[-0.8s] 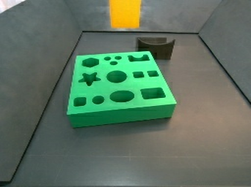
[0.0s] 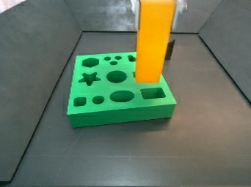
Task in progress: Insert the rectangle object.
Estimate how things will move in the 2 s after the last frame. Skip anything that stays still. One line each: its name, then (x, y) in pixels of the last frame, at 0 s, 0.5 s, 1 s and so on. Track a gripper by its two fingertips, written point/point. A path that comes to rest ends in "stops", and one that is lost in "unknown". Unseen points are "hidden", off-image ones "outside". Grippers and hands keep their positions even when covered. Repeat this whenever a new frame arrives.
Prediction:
orange rectangular block: (154, 39) (167, 59) (164, 59) (163, 61) (161, 62)
robot gripper: (137, 30)/(173, 30) (153, 51)/(187, 48) (150, 51)/(183, 49) (149, 53)/(182, 50) (147, 54)/(180, 52)

